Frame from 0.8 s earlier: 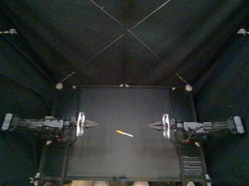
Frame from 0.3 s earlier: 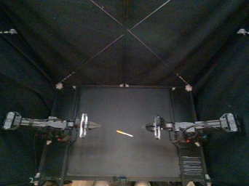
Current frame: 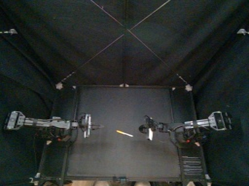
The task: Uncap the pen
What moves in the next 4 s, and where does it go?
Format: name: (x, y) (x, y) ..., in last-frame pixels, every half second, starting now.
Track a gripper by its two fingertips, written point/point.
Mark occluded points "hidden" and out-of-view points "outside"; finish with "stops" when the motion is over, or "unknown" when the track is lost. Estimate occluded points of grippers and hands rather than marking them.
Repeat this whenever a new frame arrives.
white pen with orange cap: (125, 134) (125, 134) (125, 134) (124, 134) (124, 134) (120, 130) (119, 128) stops
robot's left gripper: (101, 127)/(101, 127) (102, 125)/(101, 128) (102, 122)/(101, 131) (102, 122)/(101, 131) (105, 123)/(104, 132) (111, 123)/(110, 132) (113, 124)/(113, 133) (113, 123)/(113, 131) (113, 124)/(113, 129)
robot's right gripper: (140, 133)/(140, 133) (133, 141)/(134, 133) (132, 141)/(133, 134) (132, 140)/(133, 134) (132, 138)/(133, 136) (127, 134)/(127, 131) (126, 131)/(126, 128) stops

